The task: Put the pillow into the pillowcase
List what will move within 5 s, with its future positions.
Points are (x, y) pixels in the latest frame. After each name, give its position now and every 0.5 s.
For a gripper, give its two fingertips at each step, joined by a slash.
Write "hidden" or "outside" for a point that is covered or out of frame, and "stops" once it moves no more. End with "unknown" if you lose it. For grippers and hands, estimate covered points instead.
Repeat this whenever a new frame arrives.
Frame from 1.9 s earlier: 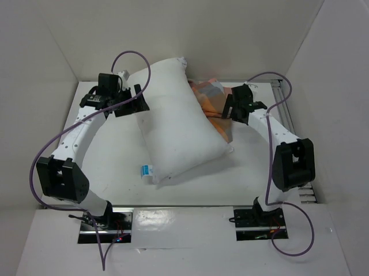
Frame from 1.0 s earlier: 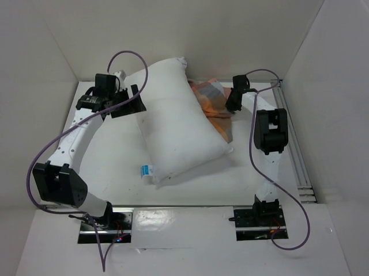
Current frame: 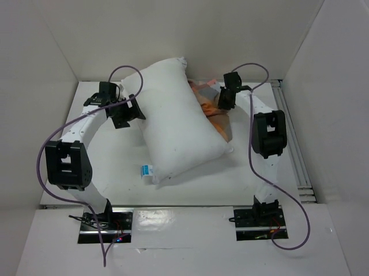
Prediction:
white pillow: (176, 120) (202, 123) (222, 126) (224, 126) (227, 125) (235, 123) (256, 127) (263, 129) stops
orange and grey checked pillowcase: (210, 109) (243, 54) (184, 98) (151, 125) (152, 131) (152, 130) (152, 129) (147, 124) (139, 124) (146, 130) (151, 133)
robot's left gripper: (130, 125)/(144, 118) (167, 127)/(179, 122) (150, 122)/(163, 114) (94, 110)/(107, 98) (122, 127)/(135, 117) (137, 129)/(137, 129) (124, 110)/(124, 110) (114, 94)/(114, 94) (111, 85)/(111, 85) (165, 99)/(168, 99) (115, 110)/(124, 104)
robot's right gripper: (221, 107)/(221, 107) (229, 29)/(229, 29) (177, 55)/(177, 55) (149, 101)/(150, 101) (183, 89)/(204, 87) (217, 112)/(217, 112) (252, 108)/(262, 111) (192, 109)/(203, 108) (228, 124)/(235, 126) (187, 106)/(205, 106) (190, 114)/(207, 113)

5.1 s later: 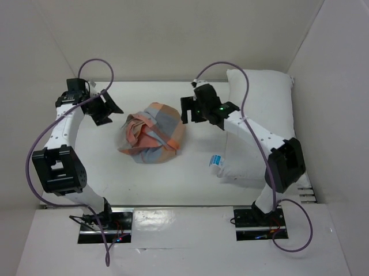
orange and grey checked pillowcase: (152, 134) (151, 132) (149, 124) (146, 116) (146, 105) (151, 86) (148, 117) (145, 136) (145, 139) stops
robot's left gripper: (113, 120)/(123, 111) (120, 115)/(132, 107) (136, 114)/(136, 114) (112, 80)/(112, 80) (87, 54)/(87, 54) (80, 50)/(80, 50) (100, 66)/(100, 66) (101, 73)/(101, 73) (83, 92)/(83, 92) (79, 88)/(79, 88) (78, 89)/(78, 89)
robot's right gripper: (182, 119)/(200, 116) (175, 139)/(192, 134) (171, 147)/(176, 146) (172, 114)/(172, 114) (173, 53)/(173, 53) (173, 21)/(179, 20) (182, 99)/(193, 100) (153, 97)/(166, 98) (135, 129)/(144, 128) (152, 107)/(152, 107) (146, 82)/(154, 81)

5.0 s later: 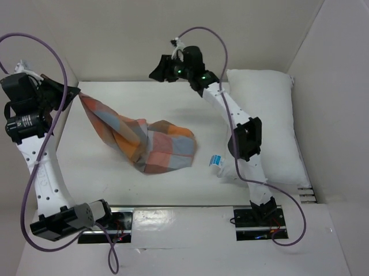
orange and grey checked pillowcase: (144, 139) (142, 140) (142, 139) (151, 104) (177, 103) (205, 135) (203, 136) (201, 136) (163, 100) (154, 113) (158, 133)
robot's left gripper: (78, 89)/(78, 89) (75, 93)/(75, 93) (77, 92)/(77, 92) (88, 64)/(88, 64) (102, 81)/(105, 84) (125, 105)/(131, 97) (143, 120)/(155, 115) (152, 122)/(152, 122) (92, 58)/(92, 58) (92, 112)/(100, 102) (118, 98)/(122, 96)
robot's right gripper: (149, 77)/(157, 77) (136, 123)/(147, 123) (141, 118)/(141, 118) (202, 31)/(202, 31) (237, 72)/(237, 72) (256, 97)/(256, 97) (252, 100)/(252, 100) (253, 100)/(253, 100) (237, 78)/(237, 78) (221, 92)/(223, 92) (214, 99)/(223, 101)

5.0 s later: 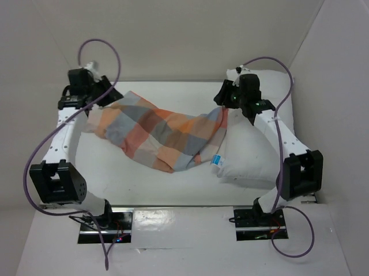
orange and grey checked pillowcase: (158, 133) (157, 133) (157, 133) (157, 133) (157, 133) (155, 133) (151, 132) (150, 133) (151, 135) stops
robot's left gripper: (118, 99)/(123, 96) (175, 150)/(187, 151) (182, 157)/(182, 157) (184, 136)/(189, 136) (187, 154)/(196, 157) (182, 143)/(182, 143) (161, 119)/(161, 119) (155, 123)/(155, 123) (153, 124)/(153, 124) (157, 148)/(157, 148) (161, 129)/(161, 129)
robot's right gripper: (214, 99)/(223, 101) (214, 127)/(229, 130) (217, 126)/(233, 130) (218, 128)/(232, 133) (241, 119)/(257, 127) (230, 123)/(245, 129) (188, 140)/(202, 140) (182, 132)/(184, 132) (176, 160)/(176, 160) (186, 154)/(199, 150) (191, 143)/(203, 150)

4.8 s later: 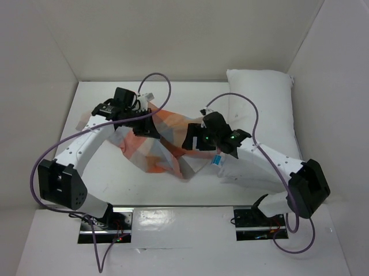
robot's left gripper: (160, 137)/(160, 137) (163, 125)/(163, 125) (165, 122)/(165, 122) (164, 125)/(164, 125) (163, 130)/(176, 133) (183, 131)/(192, 133) (182, 138)/(196, 140) (183, 131)/(195, 132) (187, 132)/(200, 133) (191, 130)/(206, 131) (193, 130)/(198, 130)
robot's right gripper: (183, 146)/(199, 146) (187, 137)/(193, 149) (185, 134)/(186, 149) (193, 121)/(193, 121) (195, 95)/(195, 95) (195, 102)/(195, 102) (199, 102)/(199, 102) (200, 101)/(200, 101) stops

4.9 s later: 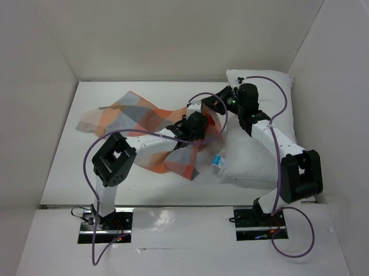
orange and grey checked pillowcase: (157, 133) (157, 133) (159, 133) (154, 135) (152, 133) (139, 124) (135, 120) stops
robot's left gripper: (192, 130)/(201, 131) (185, 127)/(185, 127) (181, 118)/(181, 118) (158, 143)/(158, 143) (148, 140)/(148, 140) (124, 124)/(124, 124) (159, 101)/(159, 101) (164, 106)/(164, 106) (152, 106)/(152, 106) stops
robot's right gripper: (202, 101)/(202, 101) (203, 102)/(203, 102) (206, 107)/(213, 111) (211, 115)/(224, 119) (211, 116)/(223, 120) (211, 112)/(225, 116) (227, 85)/(247, 90) (237, 105)/(237, 105) (187, 118)/(206, 113) (165, 142)/(180, 134) (178, 125)/(178, 125)

